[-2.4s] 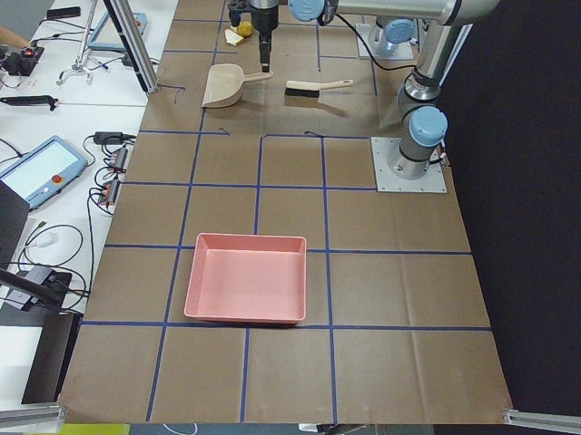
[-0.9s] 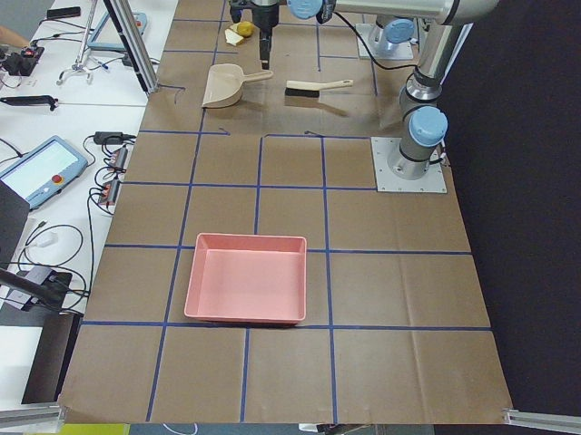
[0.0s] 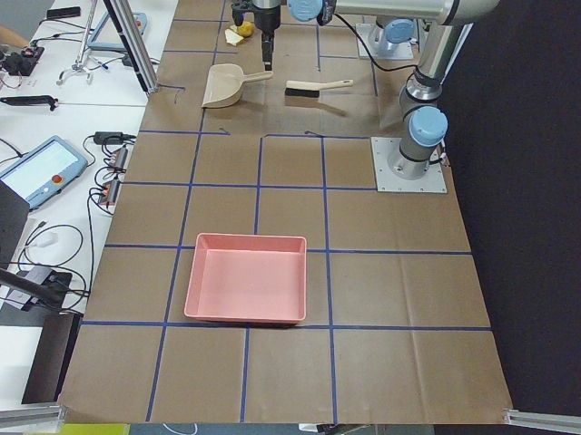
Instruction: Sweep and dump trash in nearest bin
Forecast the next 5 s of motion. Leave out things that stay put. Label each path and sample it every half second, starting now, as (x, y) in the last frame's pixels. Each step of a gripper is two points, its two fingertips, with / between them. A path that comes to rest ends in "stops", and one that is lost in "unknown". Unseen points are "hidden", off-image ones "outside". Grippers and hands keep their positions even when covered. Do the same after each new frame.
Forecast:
beige hand brush with black bristles: (313, 88) (313, 88) (313, 88) (313, 88) (313, 88) (313, 88) (313, 88) (313, 88) (313, 88) (310, 84) (305, 78)
robot's left gripper: (270, 69)/(270, 53) (274, 66)/(274, 50) (293, 68)/(292, 54) (305, 82)/(302, 67) (308, 84)/(306, 70) (319, 89)/(318, 76) (327, 94)/(326, 80) (334, 93)/(333, 79) (340, 94)/(339, 84) (338, 88)/(338, 83) (331, 76)/(331, 72)
robot's right gripper: outside (263, 0)/outside (255, 27)/(254, 14) (250, 21)/(251, 8) (249, 17)/(250, 4) stops

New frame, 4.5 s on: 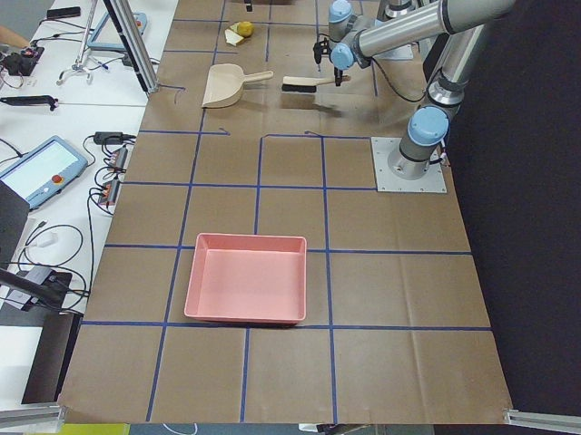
beige hand brush with black bristles: (310, 83) (305, 78) (294, 75) (274, 82) (270, 87) (265, 93) stops
robot's left gripper: (338, 87)/(338, 83) (332, 76)/(332, 71) (324, 79)/(324, 74) (309, 83)/(309, 78) (300, 89)/(300, 84) (296, 95)/(295, 90) stops
robot's right gripper: (249, 14)/(250, 2) (249, 15)/(250, 2) (250, 18)/(250, 6) (255, 37)/(253, 24) (250, 67)/(249, 53) (252, 80)/(251, 67) (252, 81)/(253, 68) (256, 85)/(257, 72) (255, 88)/(255, 75) stops

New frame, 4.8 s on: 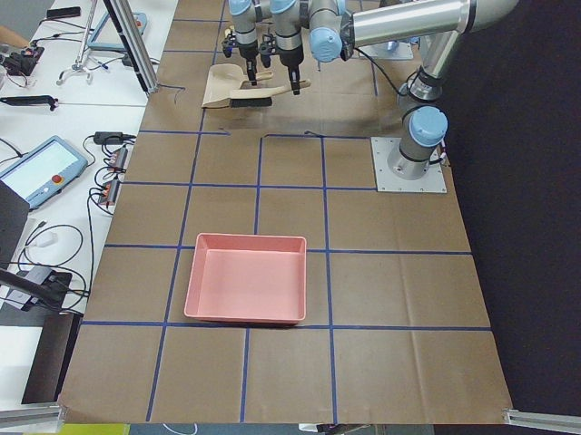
beige hand brush with black bristles: (262, 95) (262, 96) (261, 96) (260, 95) (258, 93) (256, 91) (252, 86) (245, 77) (235, 65) (226, 53) (224, 50)
beige dustpan: (229, 84) (228, 84) (228, 79) (229, 66) (229, 52) (231, 37) (237, 18) (241, 7) hidden hidden hidden
robot's left gripper: (297, 94)/(297, 89) (298, 94)/(297, 89) (296, 95)/(295, 90) (293, 94)/(292, 89) (292, 93)/(291, 88) (292, 91)/(291, 86) (290, 90)/(289, 85) (277, 76)/(277, 71) (266, 65)/(266, 61) (255, 56)/(256, 51) (255, 52)/(256, 48)
robot's right gripper: (254, 88)/(255, 77) (254, 85)/(255, 80) (253, 83)/(253, 79) (248, 71)/(248, 67) (254, 49)/(253, 44) (260, 25)/(258, 22) (267, 0)/outside outside outside outside outside

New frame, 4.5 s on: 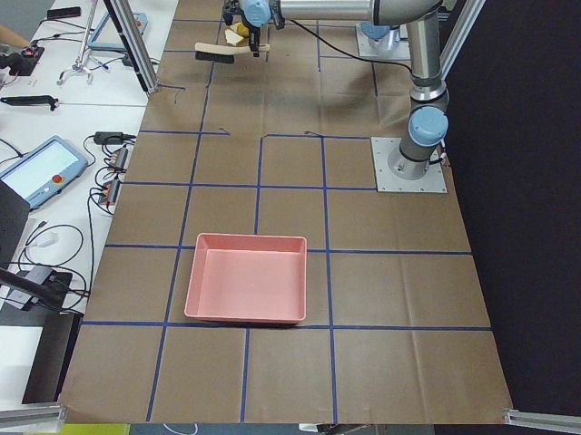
beige hand brush with black bristles: (225, 52) (224, 50) (222, 49) (221, 48) (223, 46) (225, 45) (228, 44) (230, 43) (235, 40) (238, 36) (240, 31)
pale bread piece: (233, 37) (233, 37) (233, 37) (233, 37) (233, 37) (233, 37) (233, 36) (233, 35) (234, 32) (235, 28) (235, 24)
robot's left gripper: (255, 55)/(256, 51) (255, 52)/(256, 48) (250, 54)/(251, 49) (249, 54)/(250, 50) (250, 56)/(250, 52) (251, 53)/(252, 50) (251, 54)/(253, 51) (253, 50)/(255, 47) (257, 49)/(259, 46) (261, 47)/(263, 44) (260, 44)/(262, 41)

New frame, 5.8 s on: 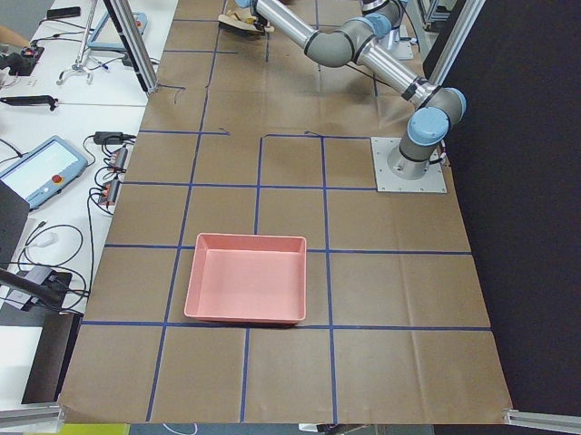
beige hand brush with black bristles: (243, 25) (246, 21) (249, 16) (252, 14) (256, 21) (259, 27) (262, 30) (263, 31) (264, 29) (264, 22) (258, 10)
round yellow toy food: (251, 22) (256, 23) (260, 25) (264, 26) (264, 23) (264, 20) (264, 19) (264, 19) (263, 19) hidden (263, 18)
robot's left gripper: (267, 35)/(269, 31) (273, 28)/(275, 25) (274, 20)/(276, 16) (279, 22)/(281, 18) (281, 25)/(281, 21) (284, 32)/(284, 28) (288, 33)/(288, 29) (290, 33)/(289, 29) (288, 26)/(287, 22) (286, 17)/(285, 12) (284, 6)/(283, 1)

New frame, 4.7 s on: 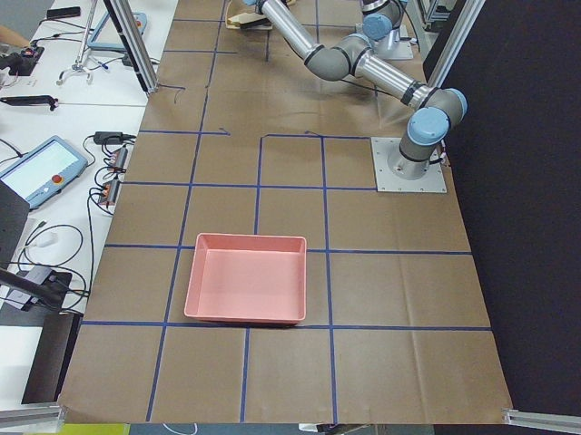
beige hand brush with black bristles: (262, 19) (256, 8) (255, 11) (250, 11) (244, 9) (239, 8) (236, 8) (233, 7) (227, 10) (221, 13) (225, 30)
robot's left gripper: (285, 13)/(283, 8) (284, 5)/(283, 0) (284, 12)/(284, 7) (281, 11)/(281, 7) (277, 11)/(276, 6) (270, 11)/(270, 7) (269, 14)/(269, 11) (267, 13)/(267, 9) (259, 10)/(260, 7) (252, 17)/(253, 13) (255, 32)/(255, 28)

